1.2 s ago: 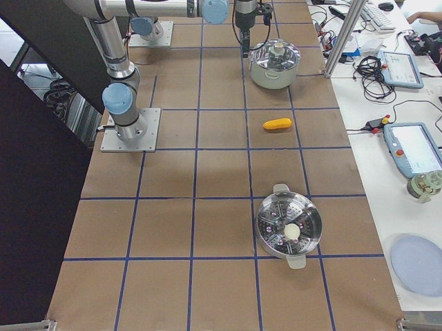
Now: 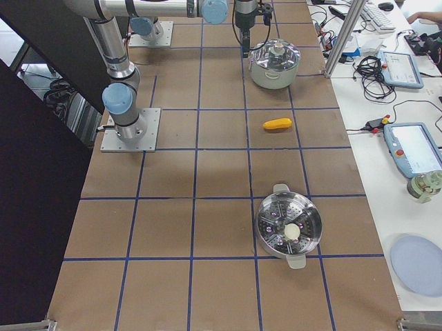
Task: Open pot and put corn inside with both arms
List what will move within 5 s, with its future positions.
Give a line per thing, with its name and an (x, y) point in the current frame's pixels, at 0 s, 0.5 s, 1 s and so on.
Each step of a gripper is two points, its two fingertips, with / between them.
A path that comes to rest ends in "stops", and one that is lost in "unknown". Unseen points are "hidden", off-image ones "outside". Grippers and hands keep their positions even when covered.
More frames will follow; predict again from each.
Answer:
yellow corn cob: (278, 124) (278, 124) (278, 124) (278, 124) (278, 124) (278, 124) (278, 124) (278, 124) (279, 118) (285, 78) (283, 64)
glass pot lid: (276, 53) (276, 53) (276, 53) (276, 53) (276, 53) (276, 53) (277, 48) (279, 36) (278, 27) (265, 33) (260, 34)
left gripper: (246, 58)/(246, 54) (246, 58)/(246, 54) (246, 58)/(246, 54) (247, 60)/(247, 56) (257, 82)/(258, 77) (266, 104)/(268, 99) (273, 118)/(276, 113) (278, 124)/(279, 118) (282, 124)/(282, 117) (288, 83)/(288, 77) (286, 69)/(286, 62)
right gripper: outside outside outside (271, 9)/(271, 3) (274, 23)/(274, 17) (276, 36)/(276, 30) (278, 39)/(278, 33) (280, 30)/(280, 25) (280, 24)/(280, 19) (267, 29)/(267, 24) outside

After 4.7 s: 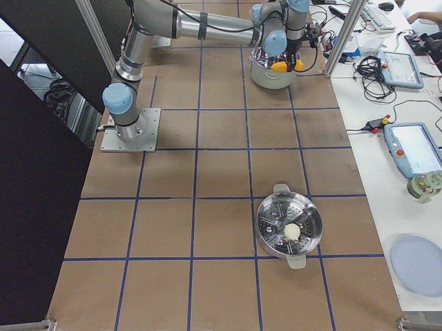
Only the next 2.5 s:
yellow corn cob: (287, 66) (281, 63) (277, 61) (277, 63) stops
left gripper: (290, 71)/(290, 65) (284, 67)/(284, 61) (277, 62)/(277, 56) (264, 53)/(264, 48) (252, 44)/(252, 39) (237, 46)/(238, 42)

